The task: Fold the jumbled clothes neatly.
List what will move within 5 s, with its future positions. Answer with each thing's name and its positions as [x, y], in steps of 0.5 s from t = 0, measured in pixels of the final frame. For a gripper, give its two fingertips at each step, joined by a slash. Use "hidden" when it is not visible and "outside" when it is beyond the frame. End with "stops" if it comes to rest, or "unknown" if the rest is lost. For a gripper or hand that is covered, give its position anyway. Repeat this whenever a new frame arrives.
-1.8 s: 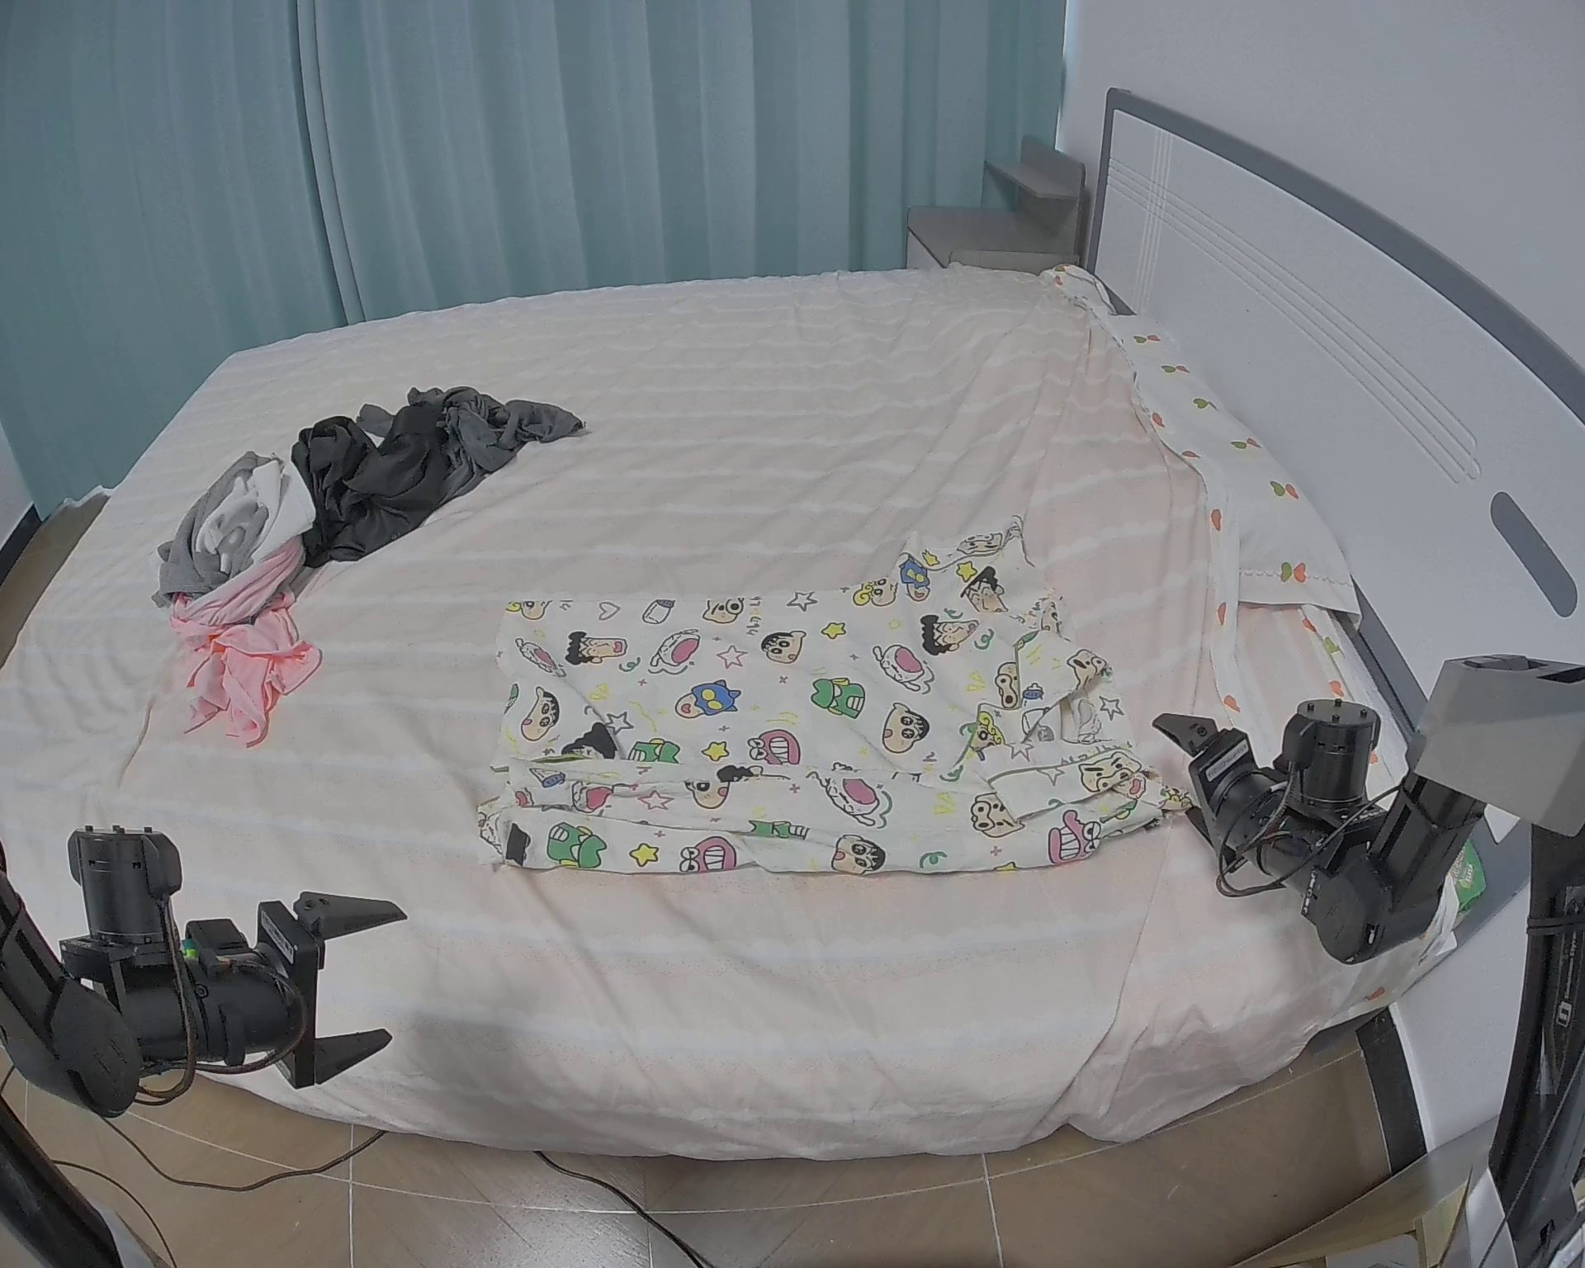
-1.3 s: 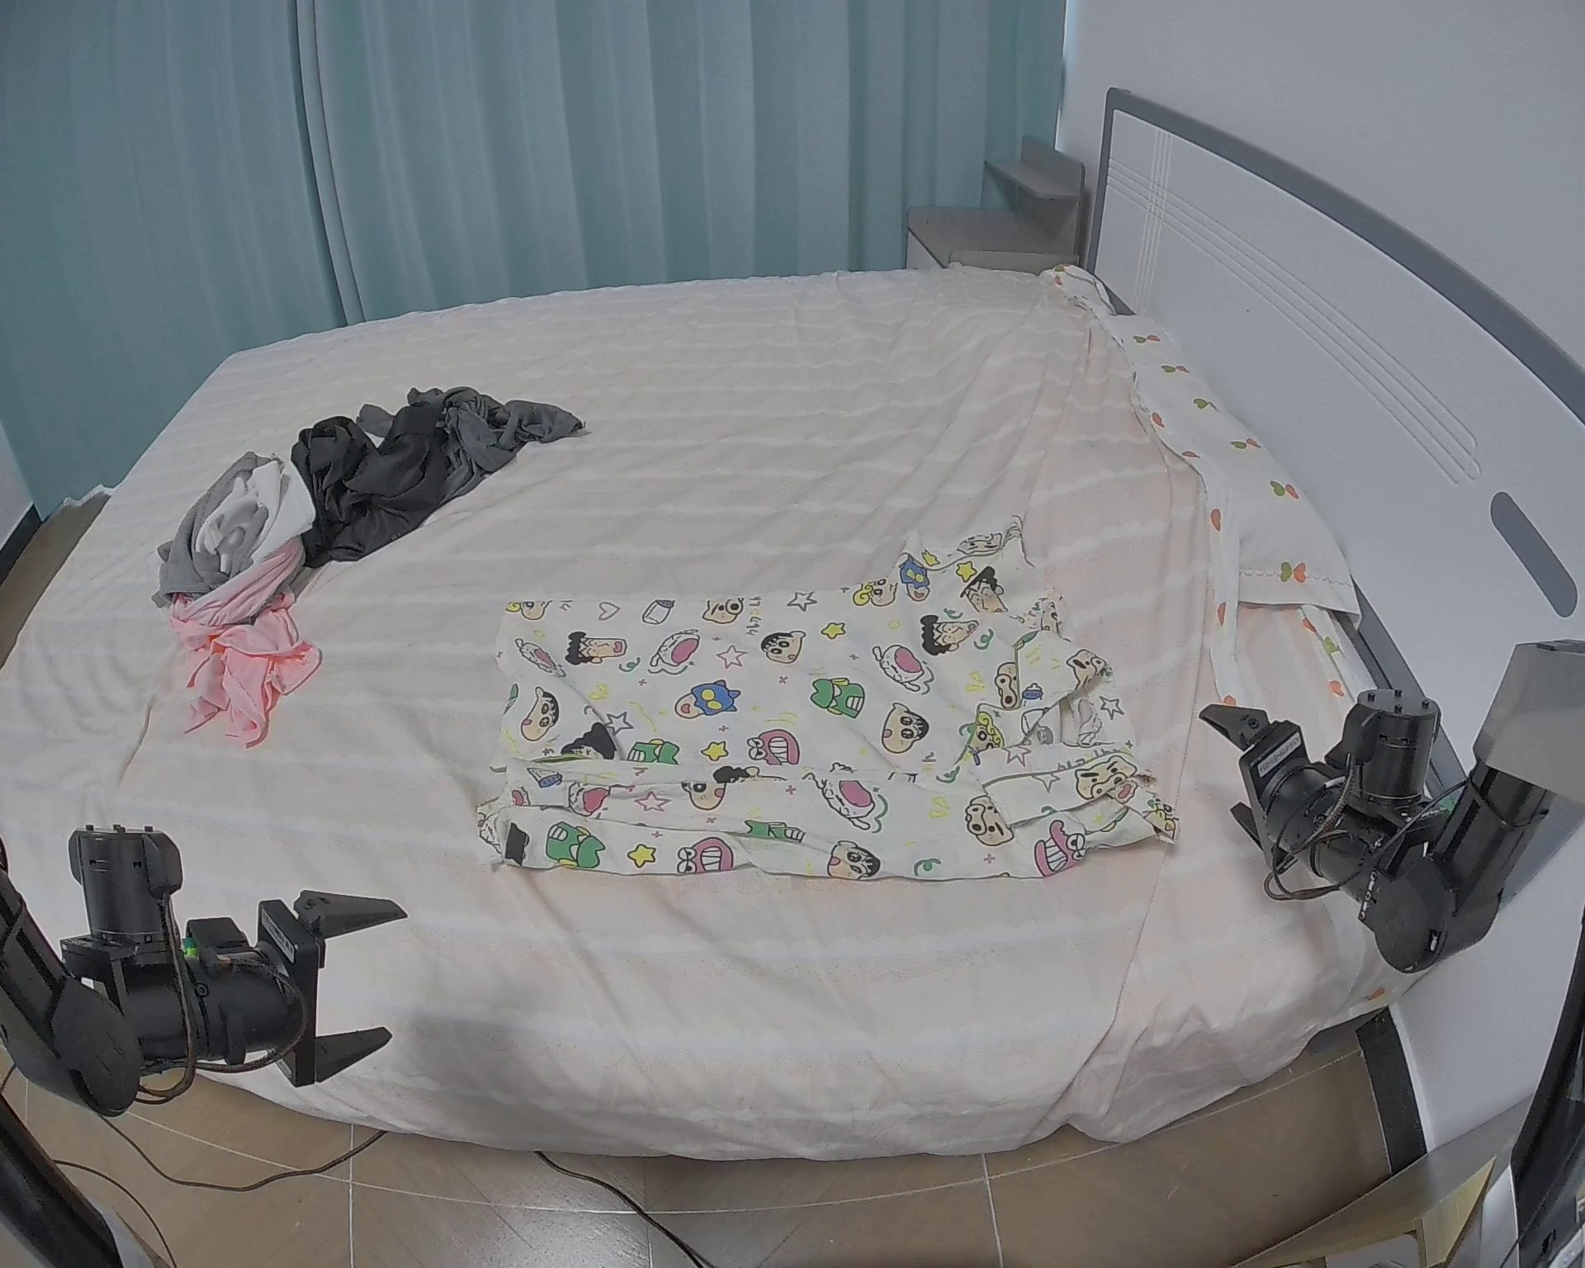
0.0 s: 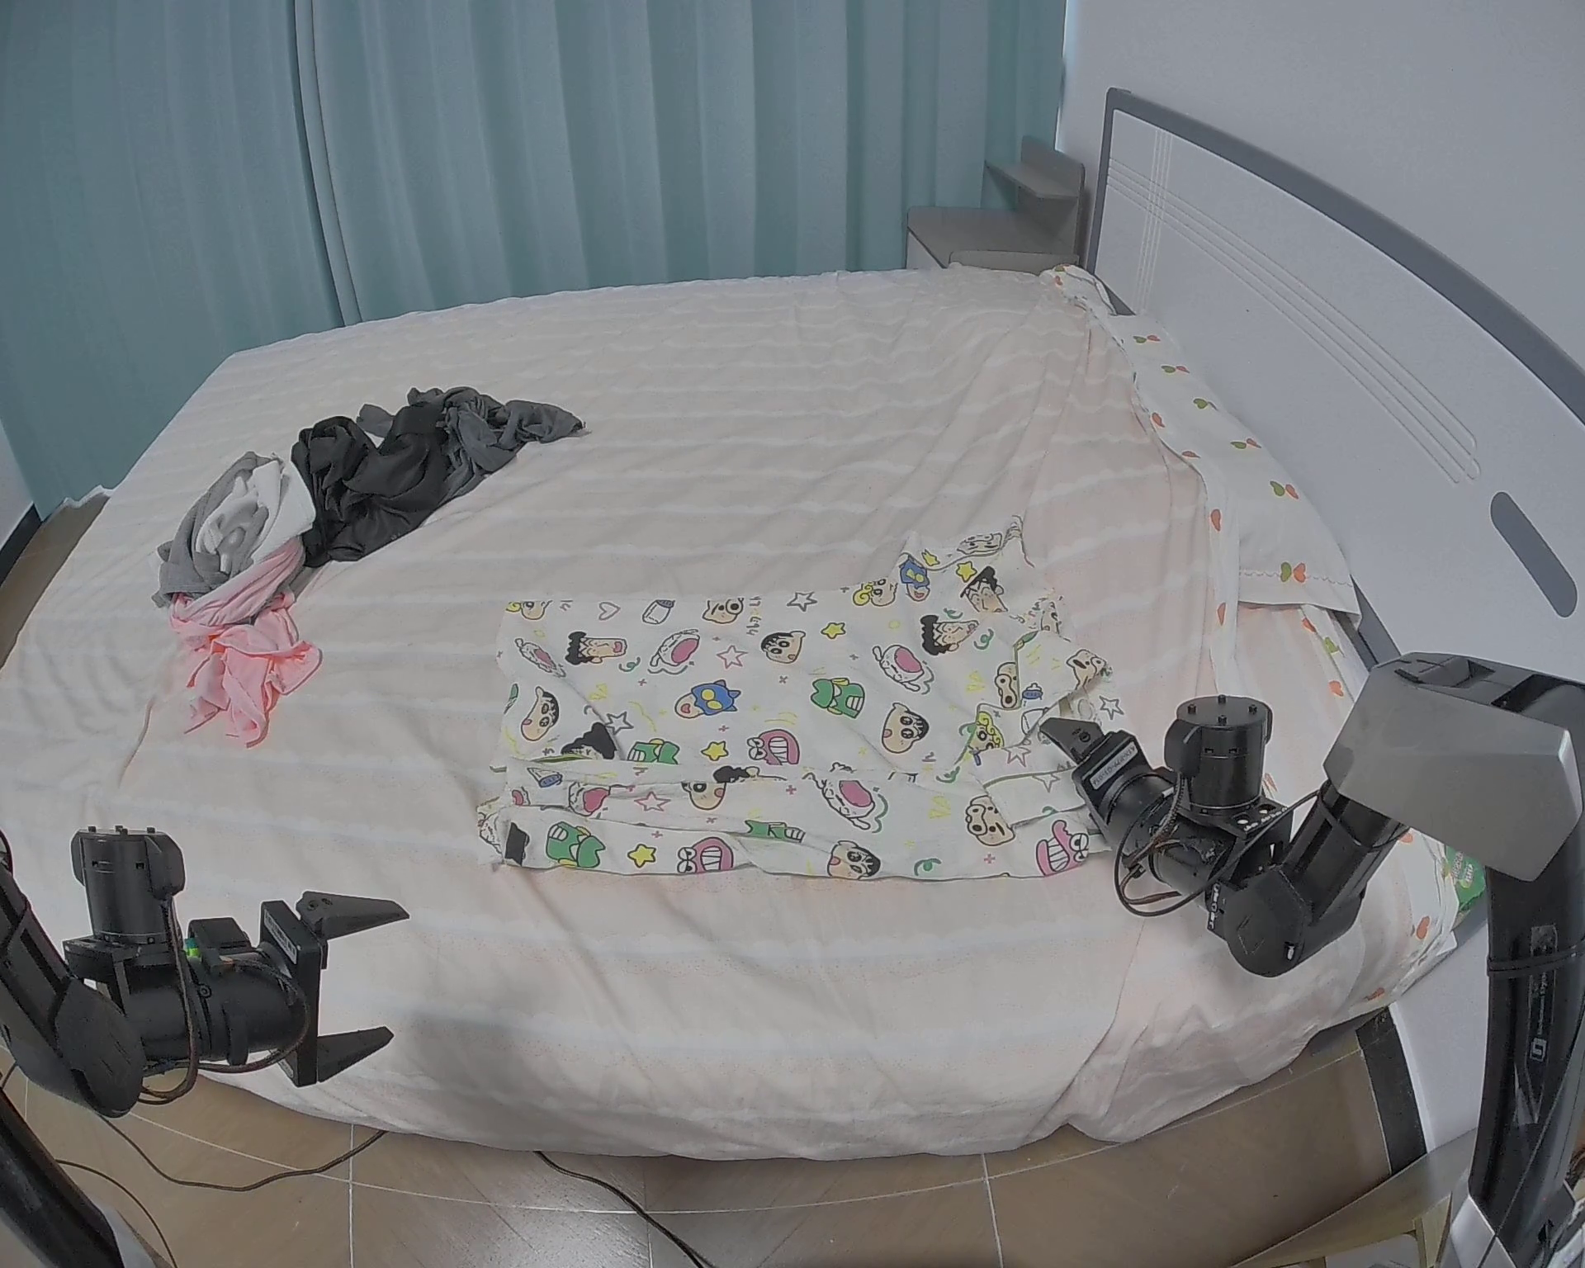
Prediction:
robot's right gripper: [1048, 717]/[1094, 800] [1043, 715]/[1076, 771] [1057, 740]/[1060, 743] [1064, 655]/[1066, 659] [1062, 591]/[1064, 595] [1071, 644]/[1074, 648] [1069, 719]/[1072, 723] [1066, 781]/[1070, 784] [1060, 822]/[1063, 826] [1042, 811]/[1093, 865] [1088, 728]/[1152, 813]

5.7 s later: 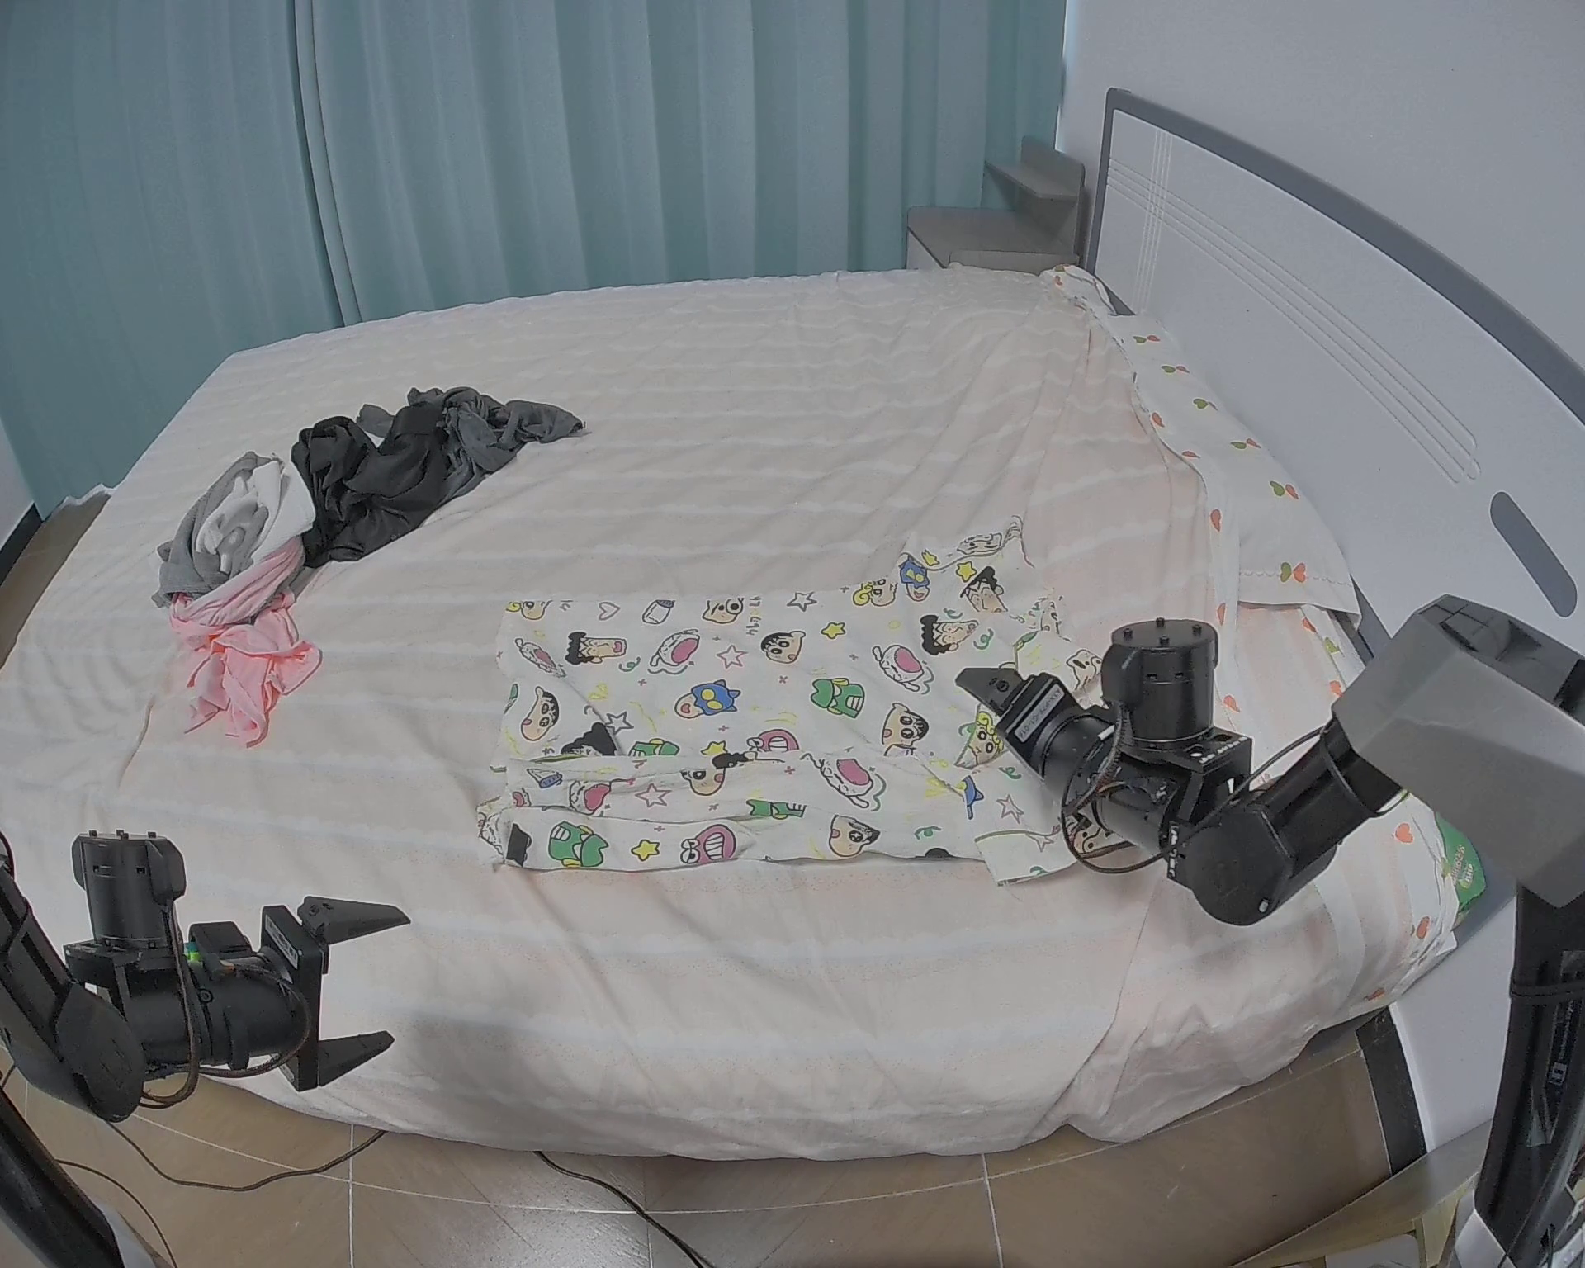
white cartoon-print shirt: [827, 723] [827, 723] [830, 723] [830, 723] [830, 723] [830, 723] [830, 723] [828, 770] [826, 828] [825, 880] [826, 907]
robot's left gripper: [384, 1032]/[396, 918] [384, 1031]/[396, 917] [385, 1031]/[396, 917] [385, 1032]/[396, 917] [385, 1032]/[396, 917] [385, 1032]/[396, 917] [385, 1039]/[396, 925] [373, 999]/[393, 890] [390, 944]/[436, 848] [390, 941]/[441, 848] [369, 880]/[445, 813]
robot's right gripper: [959, 671]/[1027, 750] [1020, 674]/[1080, 751] [1060, 671]/[1115, 750] [990, 701]/[1054, 778] [878, 765]/[955, 832] [870, 722]/[942, 789] [900, 765]/[977, 836] [995, 821]/[1055, 888] [1032, 875]/[1089, 921] [1029, 890]/[1090, 931] [1029, 901]/[1092, 936]

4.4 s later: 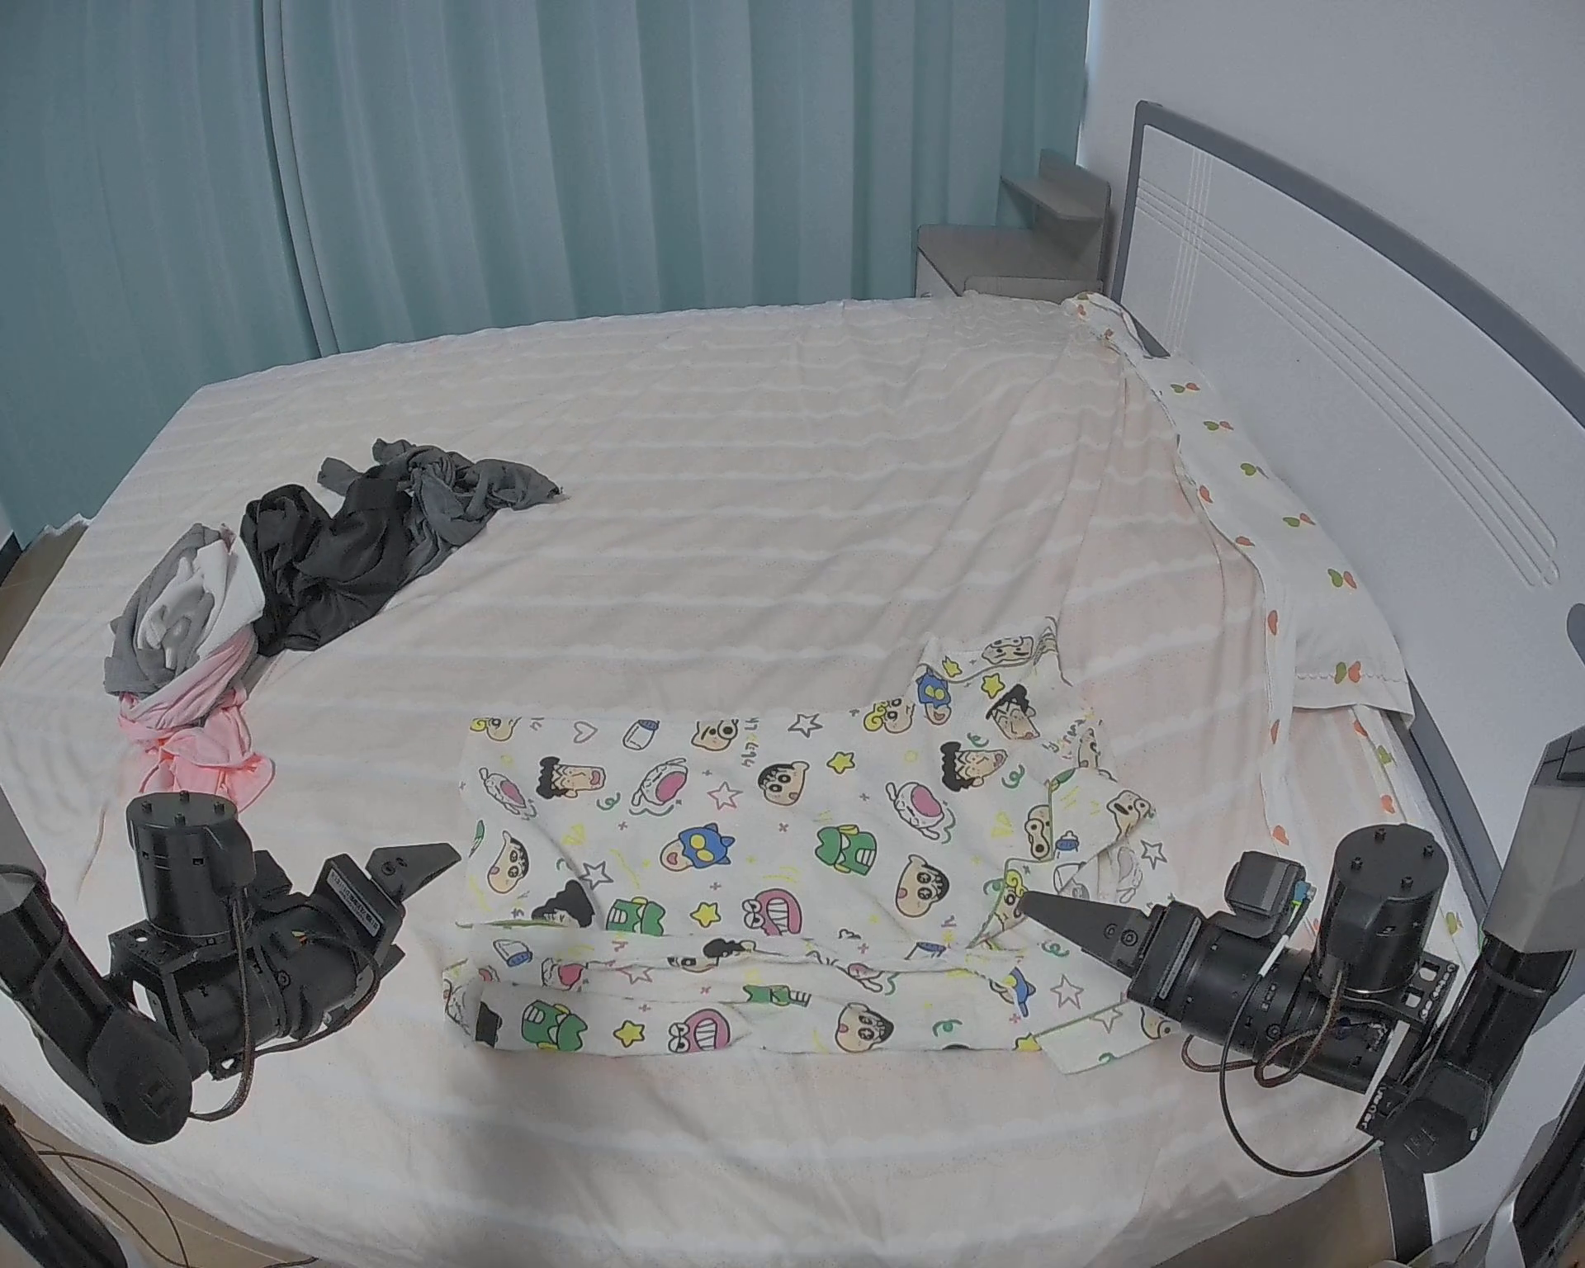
white cartoon-print shirt: [825, 874] [826, 902] [827, 924] [827, 924] [827, 924] [827, 924] [824, 921] [822, 919] [825, 913] [827, 916] [827, 927]
robot's left gripper: [395, 945]/[445, 852] [374, 899]/[445, 827] [352, 822]/[436, 773] [412, 818]/[481, 765] [470, 801]/[537, 749] [520, 785]/[523, 783] [492, 755]/[495, 752] [485, 746]/[489, 743] [489, 743]/[493, 740] [484, 709]/[488, 706] [483, 729]/[487, 727]
robot's right gripper: [1029, 889]/[1090, 931] [1029, 898]/[1091, 935] [1033, 906]/[1097, 940] [1039, 911]/[1110, 940] [1052, 902]/[1124, 930] [1061, 768]/[1144, 788] [1031, 698]/[1117, 694] [976, 722]/[1059, 711] [1037, 681]/[1041, 681] [1053, 634]/[1057, 635] [1070, 661]/[1073, 661]

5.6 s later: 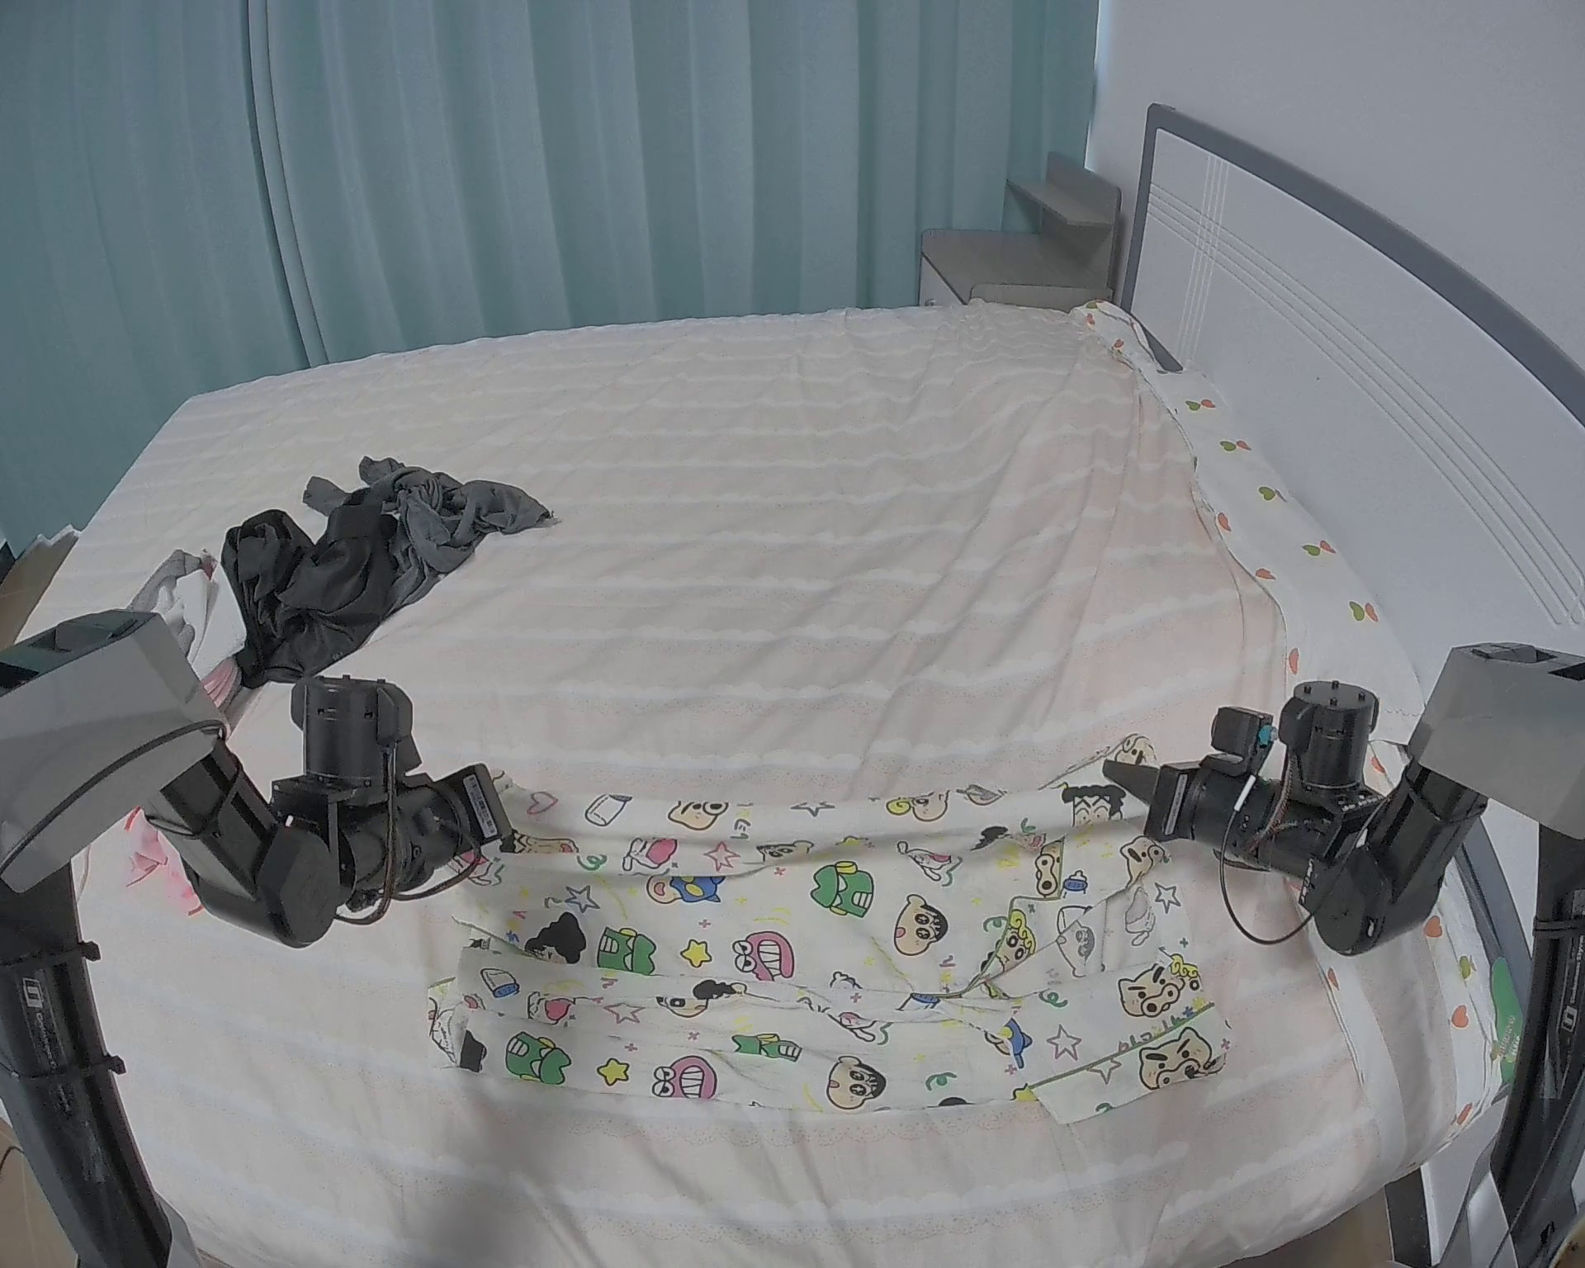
white cartoon-print shirt: [827, 941] [829, 967] [830, 989] stops
robot's left gripper: [482, 809]/[486, 807] [486, 897]/[490, 896] [485, 941]/[490, 940] [473, 963]/[506, 953] [435, 968]/[528, 939] [392, 944]/[449, 871] [398, 968]/[391, 868] [382, 997]/[374, 899] stops
robot's right gripper: [1109, 766]/[1112, 766] [1110, 895]/[1114, 893] [1111, 939]/[1114, 937] [1103, 953]/[1128, 941] [1136, 917]/[1204, 894] [1222, 824]/[1285, 821] [1144, 841]/[1209, 839] [1073, 869]/[1145, 849] [1083, 890]/[1154, 867] [1105, 879]/[1110, 877] [1122, 833]/[1125, 832]

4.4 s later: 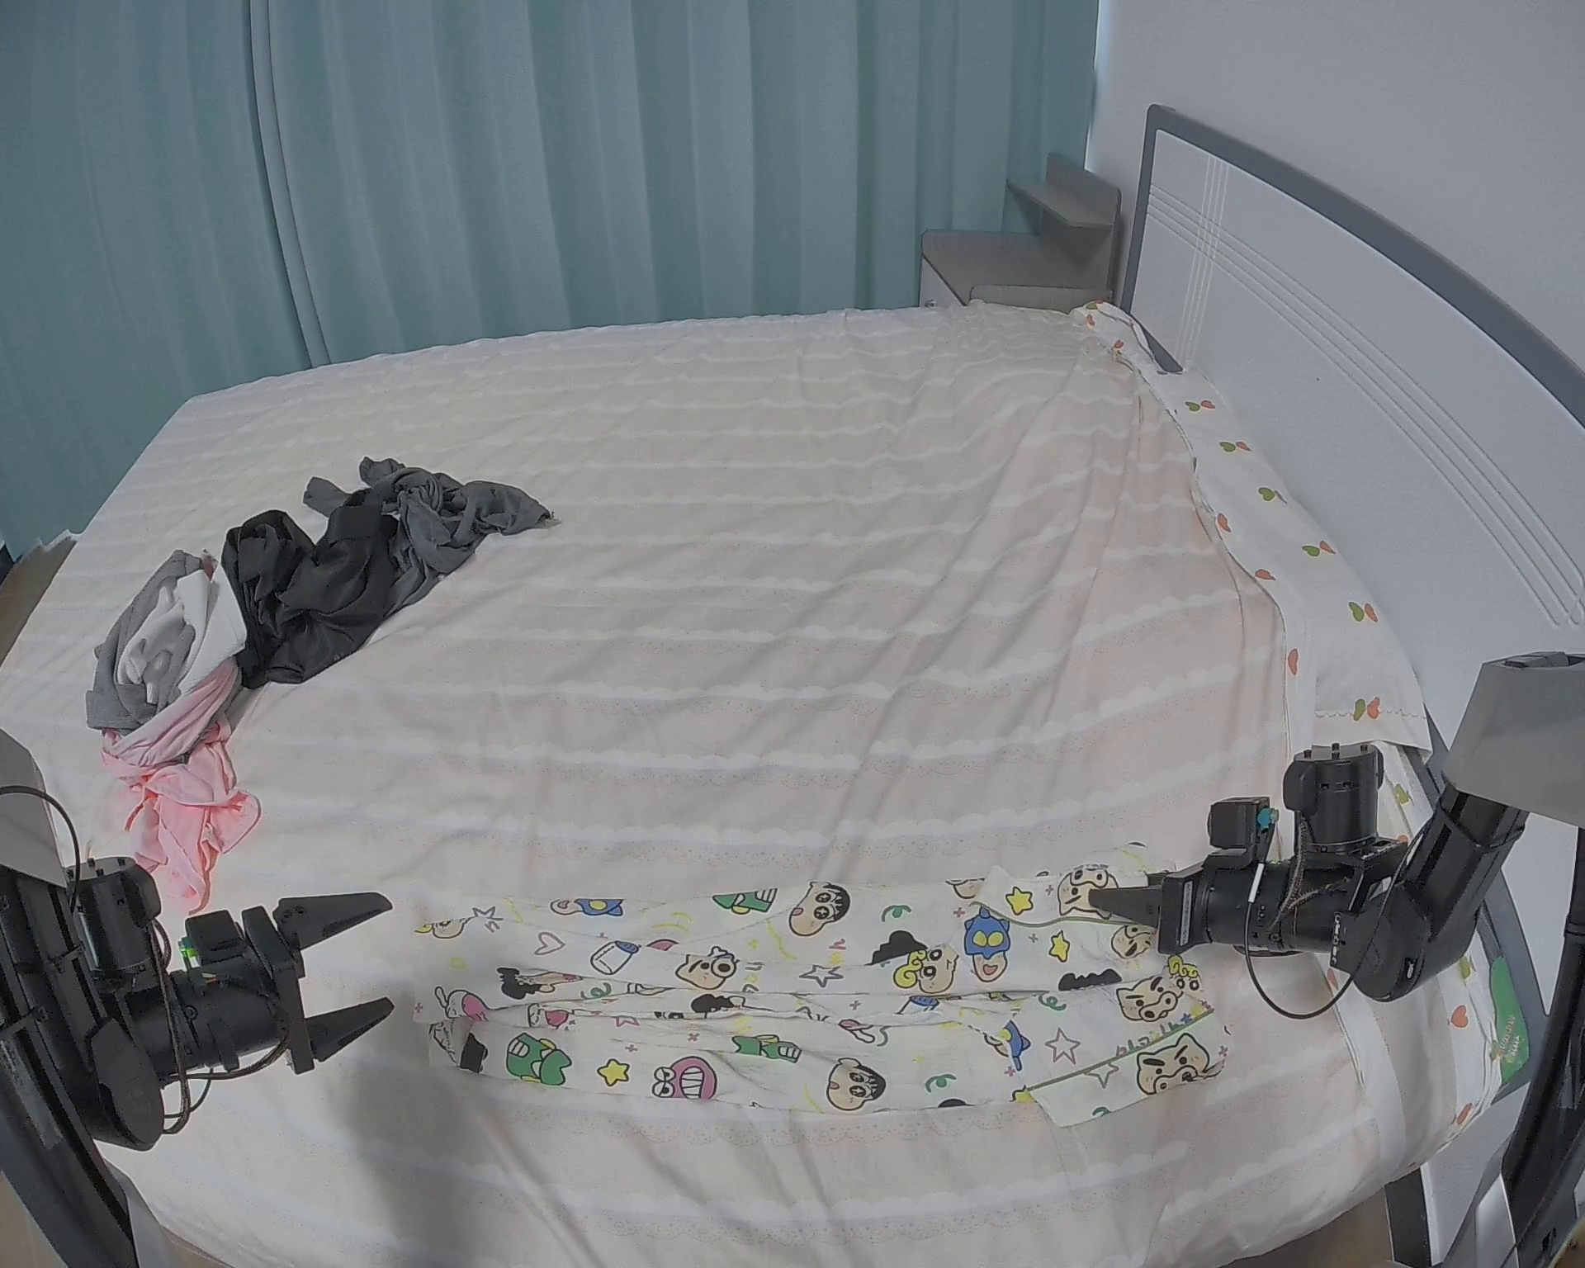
robot's left gripper: [383, 999]/[376, 903] [383, 999]/[377, 903] [383, 999]/[377, 904] [383, 999]/[377, 904] [383, 999]/[377, 904] [383, 999]/[377, 904] [383, 999]/[377, 904] [377, 995]/[376, 903] [354, 925]/[416, 870] [433, 965]/[519, 925] [408, 976]/[511, 971]
robot's right gripper: [1096, 882]/[1114, 876] [1118, 836]/[1122, 835] [1110, 825]/[1113, 824] [1093, 844]/[1122, 837] [1083, 786]/[1164, 766] [1005, 863]/[1088, 848] [1049, 879]/[1127, 874] [1113, 809]/[1184, 828] [1169, 855]/[1213, 912] [1137, 887]/[1183, 939] [1132, 888]/[1179, 938]

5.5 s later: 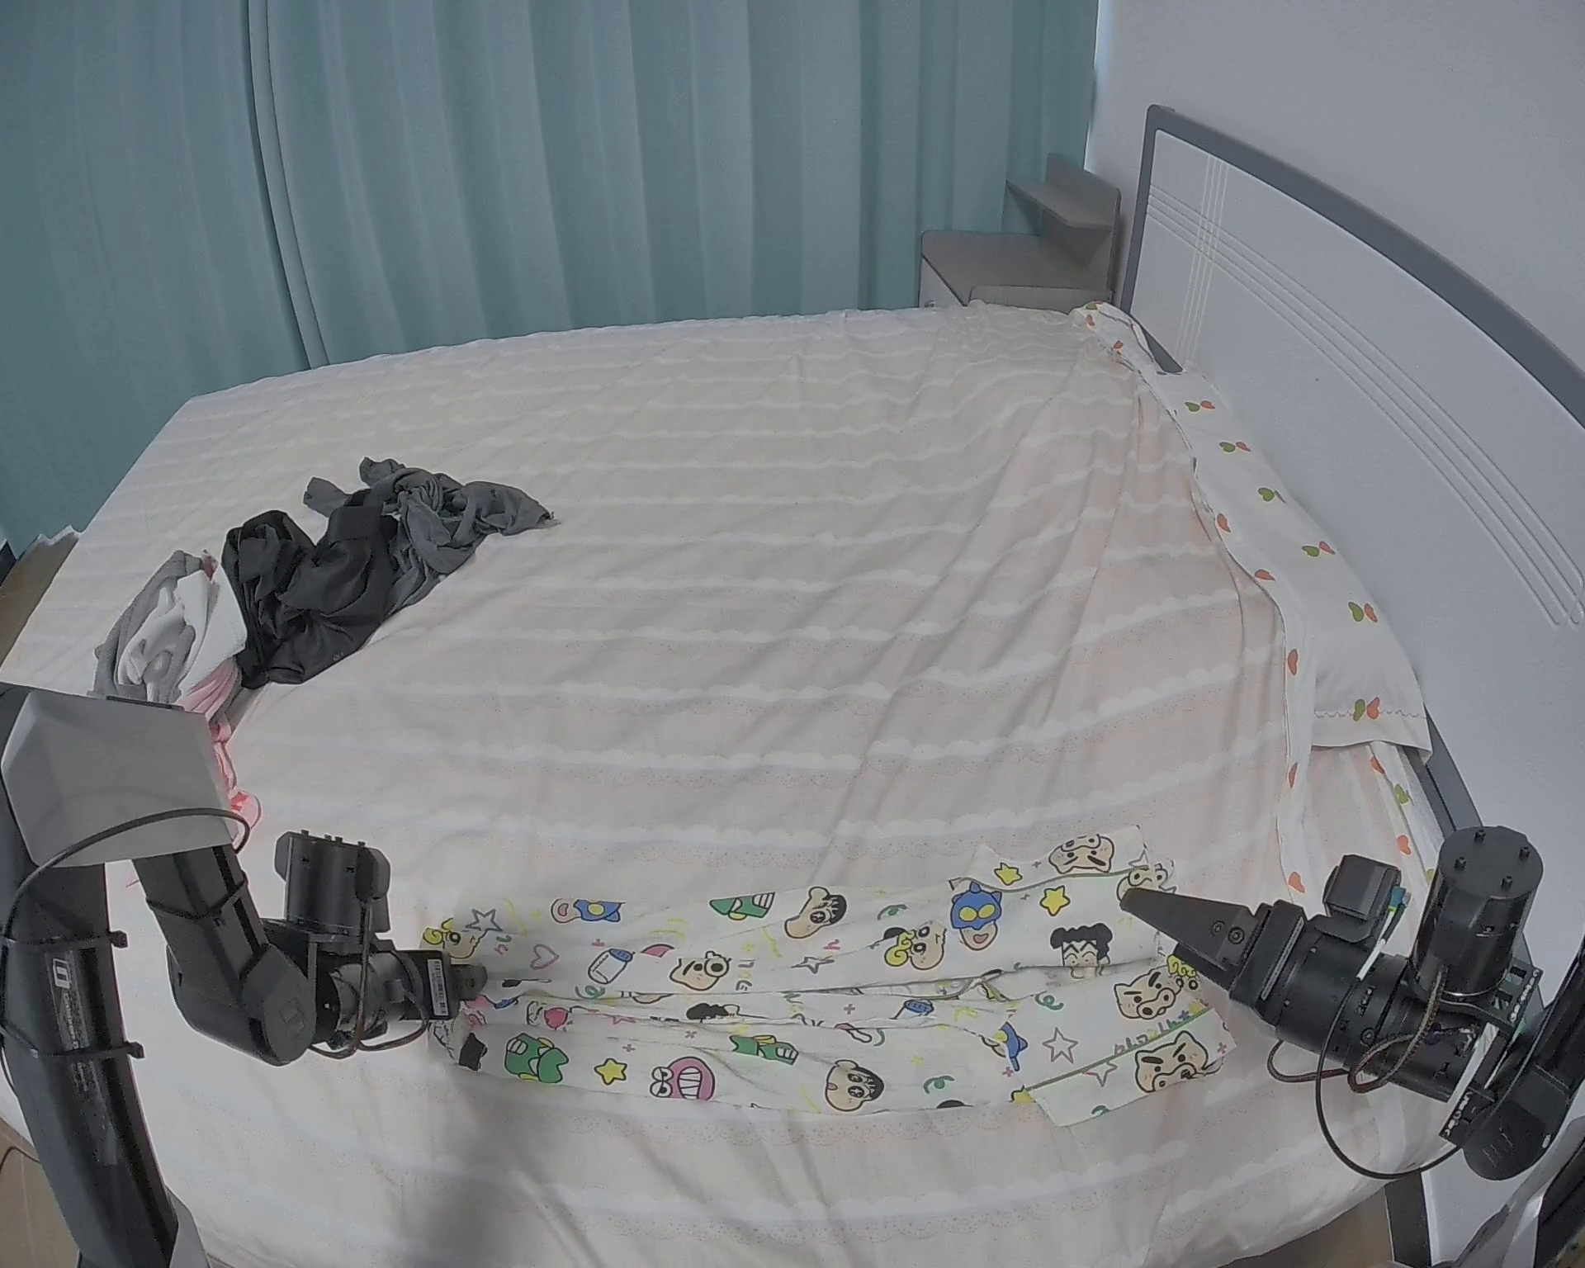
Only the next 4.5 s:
white cartoon-print shirt: [830, 991] [830, 991] [830, 991] [830, 991] [830, 990] [830, 989] [830, 989] [820, 986] [765, 981] [622, 971]
robot's left gripper: [368, 970]/[468, 968] [395, 951]/[479, 921] [413, 940]/[495, 917] [438, 949]/[518, 926] [444, 955]/[525, 933] [457, 965]/[533, 944] [500, 961]/[505, 959] [457, 926]/[462, 924] [375, 908]/[378, 905] [239, 892]/[241, 888]

